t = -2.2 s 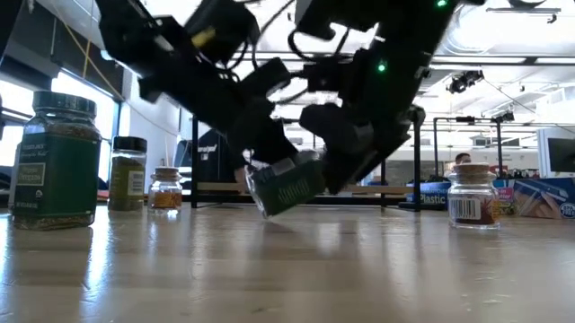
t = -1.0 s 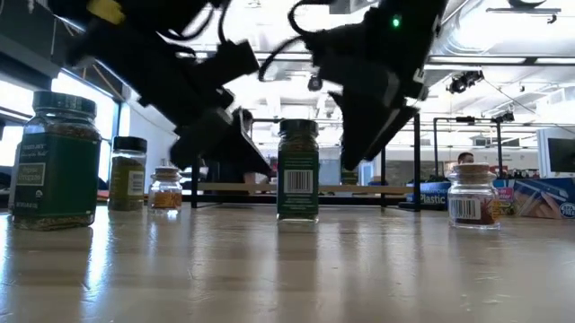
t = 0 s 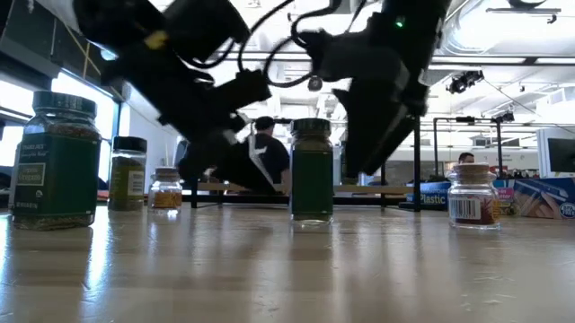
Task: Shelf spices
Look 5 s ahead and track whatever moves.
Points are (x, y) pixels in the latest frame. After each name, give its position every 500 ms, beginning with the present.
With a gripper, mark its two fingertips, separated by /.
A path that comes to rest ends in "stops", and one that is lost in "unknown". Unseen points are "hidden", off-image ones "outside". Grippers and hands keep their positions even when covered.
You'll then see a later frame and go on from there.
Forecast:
green-labelled oregano jar: (311, 171) (321, 172) (321, 172) (324, 168) (339, 145) (354, 123) (358, 129) (354, 155) (353, 159) stops
robot's left gripper: (276, 190)/(276, 190) (290, 187)/(290, 187) (248, 202)/(248, 202) (235, 208)/(235, 208) (201, 205)/(201, 205) (213, 165)/(213, 165) (250, 135)/(250, 135) stops
robot's right gripper: (347, 178)/(363, 177) (364, 184)/(381, 175) (339, 104)/(358, 112) (297, 123)/(320, 128) (306, 146)/(323, 147) (348, 110)/(347, 110) (344, 118)/(341, 121) (346, 141)/(342, 143) (346, 142)/(342, 143) (348, 144)/(345, 145) (349, 146)/(345, 145)

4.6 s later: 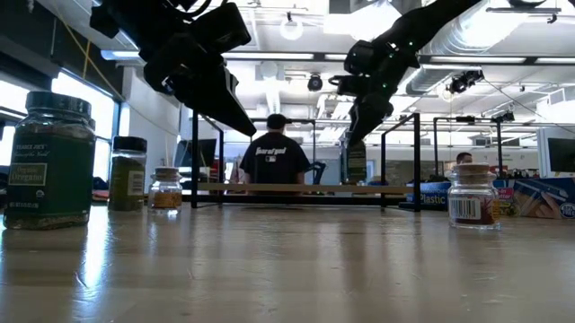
robot's right gripper: (349, 145)/(346, 145) (349, 146)/(345, 145) (348, 145)/(344, 145) (350, 146)/(345, 145) (350, 124)/(347, 124) (350, 152)/(350, 151) (348, 159)/(349, 159) (344, 165)/(344, 165) (371, 168)/(371, 167) (365, 164)/(365, 163) (366, 151)/(367, 150)

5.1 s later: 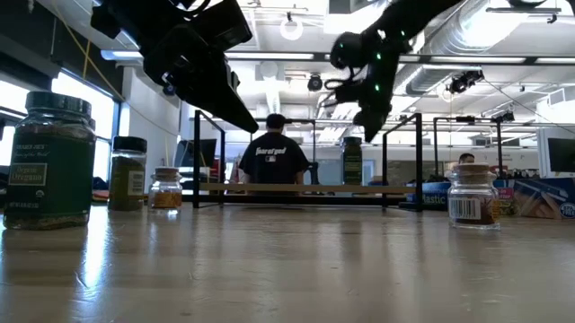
robot's left gripper: (256, 130)/(256, 130) (245, 141)/(245, 141) (224, 157)/(224, 157) (224, 158)/(224, 158) (220, 159)/(220, 159) (149, 76)/(149, 76) outside (48, 33)/outside (107, 61)/(32, 14) (108, 113)/(48, 90) (107, 107)/(47, 82)
robot's right gripper: (367, 142)/(367, 141) (358, 156)/(359, 156) (359, 167)/(359, 166) (362, 166)/(362, 165) (341, 156)/(341, 156) (284, 133)/(284, 133) (270, 109)/(270, 109) (271, 112)/(272, 113) (274, 117)/(274, 117) stops

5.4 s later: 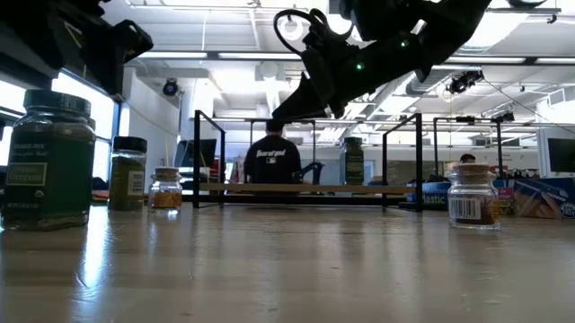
green-labelled oregano jar: (49, 161) (50, 161) (54, 160) (112, 160) (250, 169) (335, 175) (329, 140) (325, 126) (325, 156) (326, 173) (328, 176)
robot's left gripper: (114, 93)/(61, 70) (105, 117)/(51, 104) (85, 150)/(36, 144) (182, 136)/(165, 124) (321, 151)/(324, 150) (329, 161)/(334, 160) (327, 125)/(329, 117) (323, 131)/(324, 124) (322, 152)/(325, 146) (326, 149)/(330, 141) (298, 109)/(298, 99)
robot's right gripper: (273, 117)/(274, 117) (273, 117)/(274, 117) (272, 117)/(273, 117) (326, 72)/(326, 73) (371, 86)/(371, 86) (378, 93)/(378, 93) (373, 93)/(375, 95) (358, 83)/(364, 91) (359, 82)/(364, 91) (359, 82)/(364, 91) (341, 98)/(341, 107)

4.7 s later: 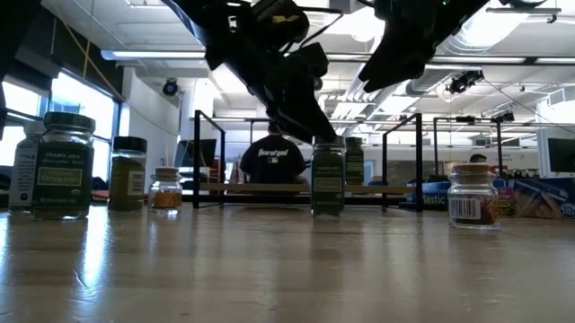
green-labelled oregano jar: (328, 176) (328, 176) (328, 176) (328, 176) (336, 176) (344, 178) (347, 178) (359, 148) (364, 152) (361, 158) (361, 158)
robot's left gripper: (327, 146)/(331, 137) (274, 113)/(274, 104) (268, 142)/(273, 133) (300, 146)/(307, 134) (314, 167)/(323, 155) (323, 161)/(333, 146) (327, 154)/(337, 139) (319, 141)/(328, 125) stops
robot's right gripper: (359, 81)/(363, 91) (314, 106)/(316, 114) (314, 117)/(315, 125) (314, 144)/(319, 150) (322, 143)/(324, 148) (340, 150)/(335, 153) (345, 153)/(337, 156) (356, 129)/(352, 133) (359, 136)/(357, 137) (356, 144)/(354, 144) (354, 144)/(353, 143)

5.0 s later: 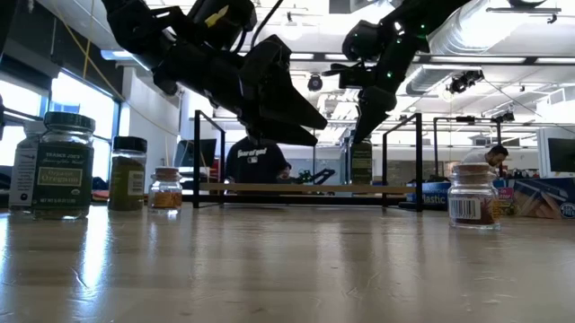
robot's left gripper: (315, 142)/(324, 126) (315, 141)/(324, 126) (315, 142)/(324, 126) (315, 142)/(324, 126) (315, 142)/(324, 126) (315, 142)/(324, 126) (315, 142)/(324, 126) (315, 142)/(324, 126) (267, 116)/(263, 105) (136, 110)/(134, 101) (77, 100)/(59, 80)
robot's right gripper: (354, 144)/(353, 143) (354, 144)/(351, 138) (350, 128)/(347, 122) (360, 131)/(355, 133) (361, 157)/(362, 157) (359, 155)/(360, 154) (365, 154)/(366, 153) (368, 153)/(369, 152) (345, 105)/(345, 106) (316, 109)/(316, 109) (313, 109)/(313, 109)

